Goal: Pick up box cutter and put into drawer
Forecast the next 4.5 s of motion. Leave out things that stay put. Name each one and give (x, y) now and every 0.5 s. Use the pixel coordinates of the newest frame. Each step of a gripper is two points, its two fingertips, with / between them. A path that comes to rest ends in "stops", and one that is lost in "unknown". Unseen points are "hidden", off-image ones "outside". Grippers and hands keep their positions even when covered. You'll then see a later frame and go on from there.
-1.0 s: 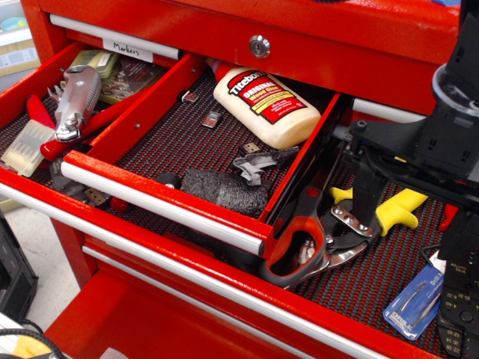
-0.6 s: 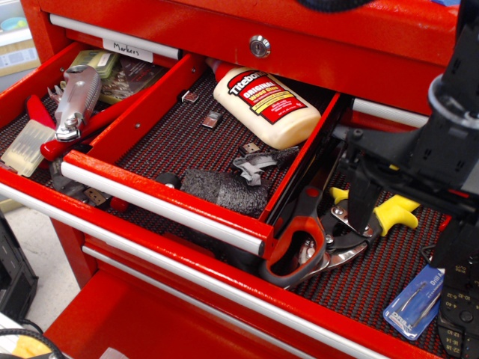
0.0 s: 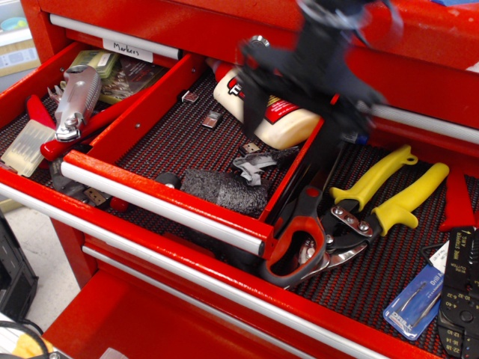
silver box cutter: (77, 103) (77, 103) (77, 103) (77, 103) (77, 103) (84, 97) (80, 77) (143, 62) (213, 135) (189, 135)
black robot gripper: (250, 135)/(314, 165) (172, 49)/(225, 73) (64, 22)/(115, 43) (51, 72)/(100, 89) (56, 105)/(105, 119) (65, 109)/(105, 118) (57, 91)/(100, 101) (111, 75)/(163, 91) (186, 138)/(235, 156) (180, 117)/(236, 139)

